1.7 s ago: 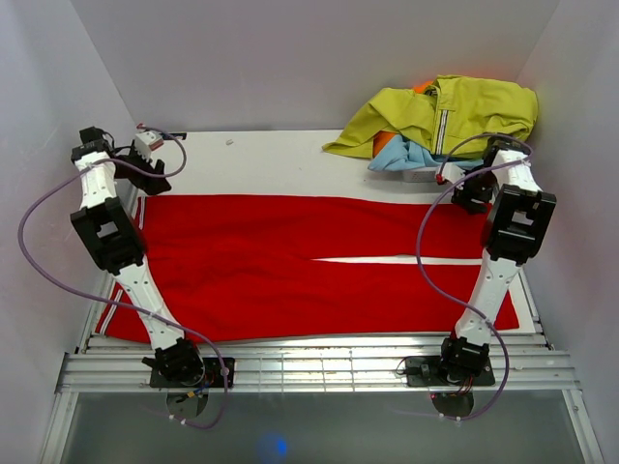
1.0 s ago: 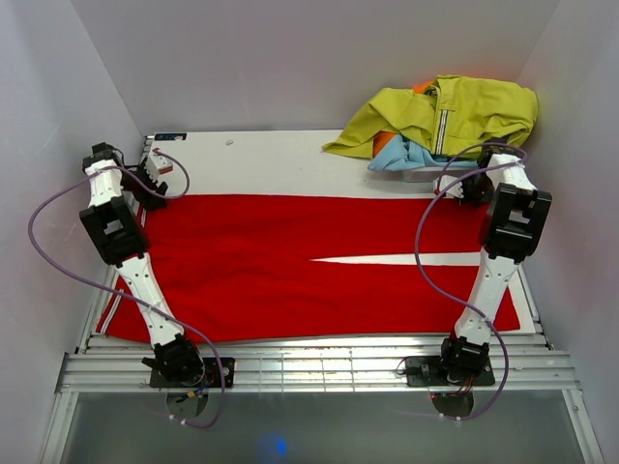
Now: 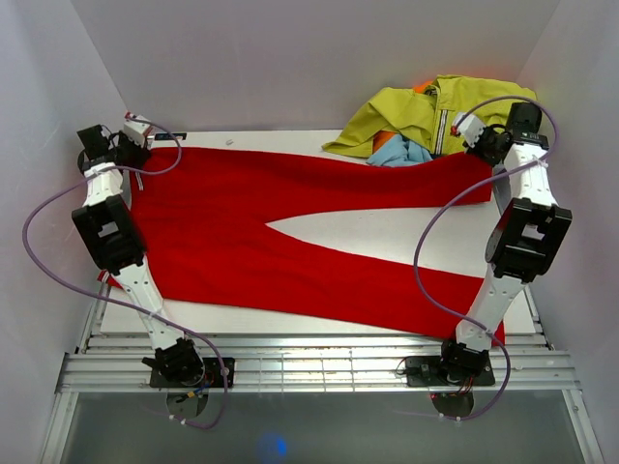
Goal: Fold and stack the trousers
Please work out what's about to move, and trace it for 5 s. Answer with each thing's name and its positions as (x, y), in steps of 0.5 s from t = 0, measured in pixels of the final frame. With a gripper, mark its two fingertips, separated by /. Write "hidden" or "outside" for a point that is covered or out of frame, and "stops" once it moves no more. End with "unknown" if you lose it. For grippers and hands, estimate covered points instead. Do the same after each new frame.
red trousers: (295, 239) (295, 217) (295, 194) (300, 218) (298, 251) (290, 259) (292, 259) stops
robot's left gripper: (149, 153)/(149, 153) (138, 154)/(138, 154) (127, 137)/(127, 137) (122, 172)/(122, 172) (112, 201)/(112, 201) (141, 254)/(141, 254) (140, 248)/(140, 248) (126, 216)/(126, 216) (132, 258)/(132, 258) (134, 265)/(134, 265) (135, 264)/(135, 264)
robot's right gripper: (479, 153)/(479, 153) (489, 89)/(489, 89) (490, 18)/(490, 18) (492, 95)/(492, 95) (489, 179)/(489, 179) (462, 255)/(462, 255) (460, 281)/(460, 281) (494, 233)/(494, 233) (484, 286)/(484, 286) (475, 299)/(475, 299) (505, 274)/(505, 274)

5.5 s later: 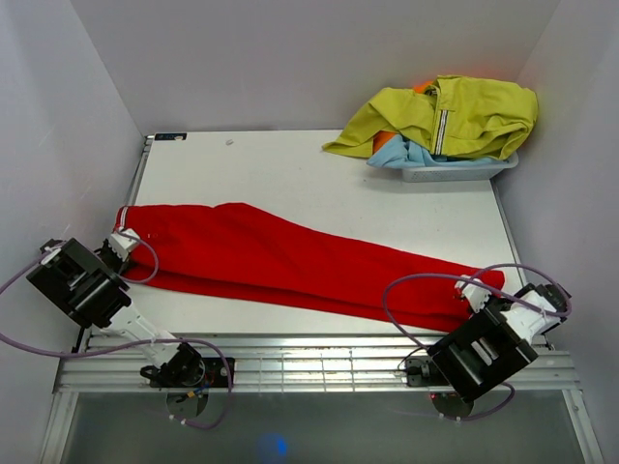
red trousers: (294, 265) (307, 247) stops
robot's left gripper: (134, 264)/(134, 264) (152, 254)/(152, 254) (133, 240)/(146, 264) (128, 255)/(149, 258) (197, 232)/(208, 254) (243, 245)/(243, 266) (243, 254)/(242, 275) (243, 251)/(242, 273) (242, 250)/(242, 272) (242, 248)/(241, 270) (241, 251)/(241, 260)
robot's right gripper: (480, 324)/(480, 324) (498, 279)/(498, 279) (516, 275)/(528, 246) (465, 244)/(471, 215) (391, 274)/(391, 257) (382, 274)/(382, 262) (381, 272)/(381, 264) (386, 281)/(385, 273) (386, 279)/(385, 268) (387, 275)/(386, 270) (387, 270)/(387, 270)

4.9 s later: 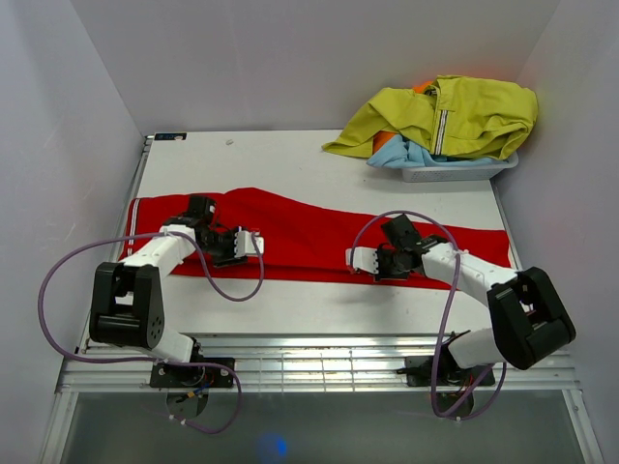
robot's left gripper: (241, 250)/(241, 262) (239, 255)/(239, 255) (236, 256)/(236, 256) (240, 278)/(240, 278) (237, 265)/(239, 280) (175, 217)/(193, 223) (123, 266)/(141, 258) (123, 272)/(138, 263) (118, 272)/(136, 259) (126, 277)/(137, 265) (126, 265)/(126, 265)
robot's right gripper: (387, 270)/(387, 270) (388, 263)/(388, 263) (392, 269)/(392, 269) (391, 281)/(390, 279) (443, 242)/(449, 237) (433, 264)/(440, 262) (436, 265)/(442, 263) (437, 265)/(443, 263) stops

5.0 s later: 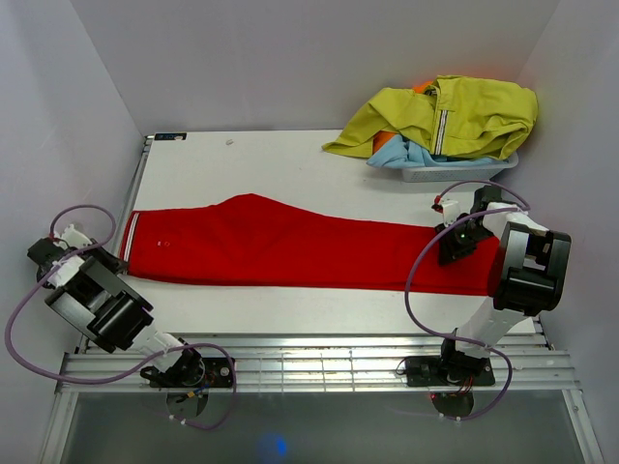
red trousers: (308, 249) (308, 249) (308, 249) (308, 249) (308, 249) (305, 248) (297, 245) (275, 242) (263, 243) (256, 243) (252, 243)
robot's left gripper: (125, 264)/(125, 264) (113, 277)/(127, 267) (103, 239)/(135, 235) (127, 220)/(158, 221) (127, 220)/(158, 220) (127, 221)/(157, 220) (130, 223)/(159, 221) (133, 227)/(160, 222) (148, 249)/(171, 238) (150, 256)/(174, 246) (151, 258)/(174, 247)
robot's right gripper: (441, 264)/(445, 262) (441, 265)/(447, 262) (481, 237)/(495, 236) (509, 279)/(522, 281) (505, 277)/(513, 279) (497, 275)/(497, 275) (467, 231)/(467, 231) (379, 225)/(379, 225) (325, 243)/(325, 243) (296, 238)/(296, 237) (283, 244)/(283, 244)

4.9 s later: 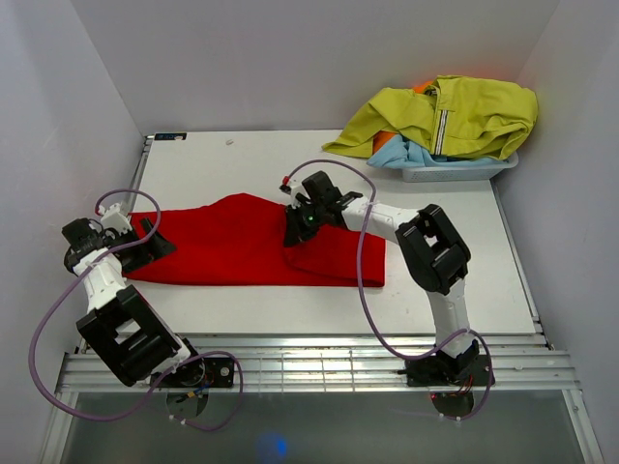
red trousers: (252, 243) (251, 243) (249, 243) (245, 245) (241, 245) (237, 246) (237, 246) (237, 246) (241, 246) (259, 246) (271, 245)
robot's left gripper: (151, 258)/(174, 247) (151, 258)/(174, 247) (151, 259)/(175, 249) (150, 258)/(174, 248) (154, 269)/(175, 257) (158, 273)/(178, 258) (183, 218)/(204, 220) (203, 229)/(224, 226) (202, 239)/(224, 233) (207, 249)/(223, 241) (193, 235)/(212, 228)
robot's right gripper: (284, 244)/(284, 244) (275, 249)/(275, 249) (270, 252)/(270, 251) (255, 252)/(255, 252) (252, 255)/(252, 255) (236, 263)/(249, 257) (307, 219)/(317, 213) (352, 259)/(372, 258) (364, 261)/(364, 261) (388, 262)/(388, 262) (397, 257)/(405, 262)

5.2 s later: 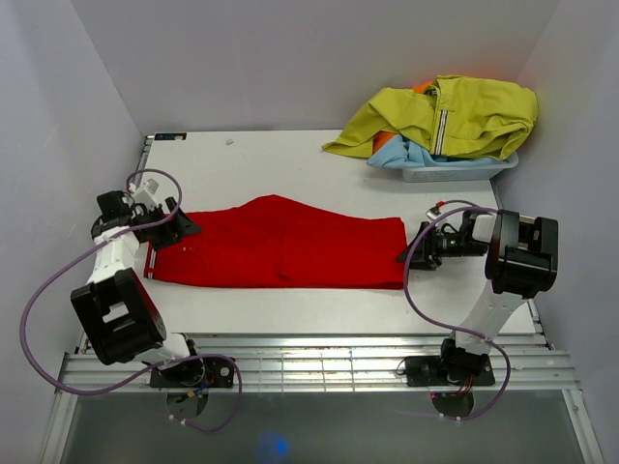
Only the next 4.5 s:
red trousers: (277, 245) (292, 239) (297, 235) (286, 233) (269, 235) (262, 239) (257, 241) stops
robot's left gripper: (181, 238)/(200, 229) (150, 246)/(170, 233) (173, 258)/(184, 249) (193, 254)/(193, 254) (200, 253)/(200, 253) (200, 255)/(200, 255) (201, 255)/(201, 255) (201, 255)/(201, 255) (207, 254)/(207, 254) (208, 253)/(208, 253)
robot's right gripper: (396, 259)/(402, 265) (410, 239)/(410, 239) (416, 218)/(416, 218) (367, 204)/(367, 204) (297, 206)/(297, 206) (245, 229)/(245, 229) (230, 238)/(230, 238) (213, 246)/(213, 246) (207, 249)/(207, 249) (204, 246)/(204, 246)

